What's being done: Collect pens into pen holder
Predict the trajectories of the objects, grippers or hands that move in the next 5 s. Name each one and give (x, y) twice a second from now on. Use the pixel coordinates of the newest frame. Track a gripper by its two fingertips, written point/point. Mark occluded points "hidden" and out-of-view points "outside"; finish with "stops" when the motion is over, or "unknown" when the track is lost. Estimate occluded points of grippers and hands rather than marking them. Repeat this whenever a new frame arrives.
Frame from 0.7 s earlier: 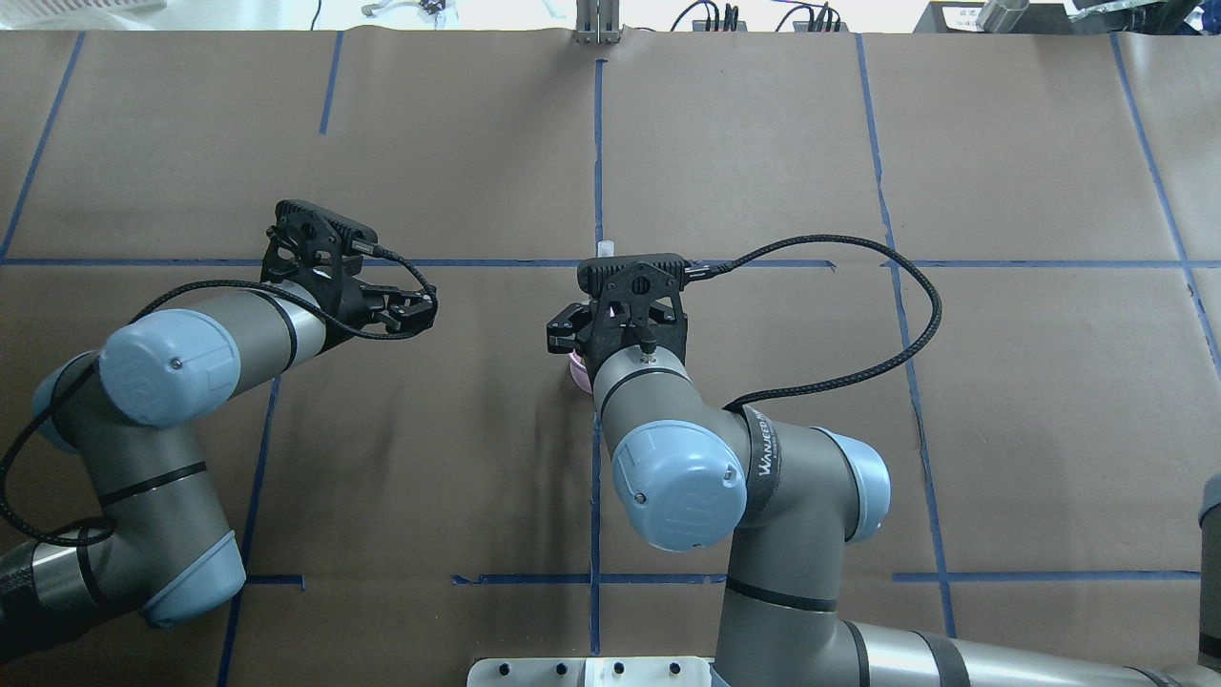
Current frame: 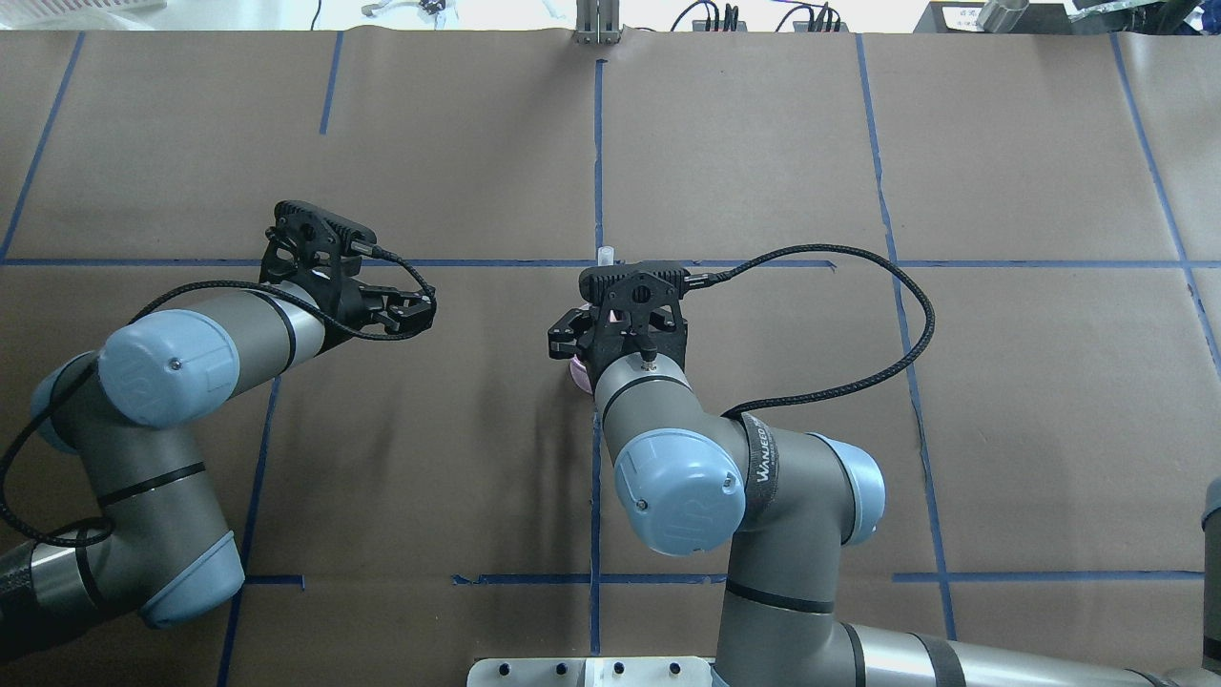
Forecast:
orange highlighter pen: (607, 294) (608, 329) (609, 342) stops
robot's left gripper: (354, 268)/(420, 296) (285, 268)/(350, 295) (109, 264)/(177, 287) outside outside outside outside outside outside outside outside
robot's right gripper: (588, 312)/(642, 307) (646, 293)/(724, 286) (842, 232)/(918, 226) (1114, 206)/(1190, 199) outside outside outside outside outside outside outside

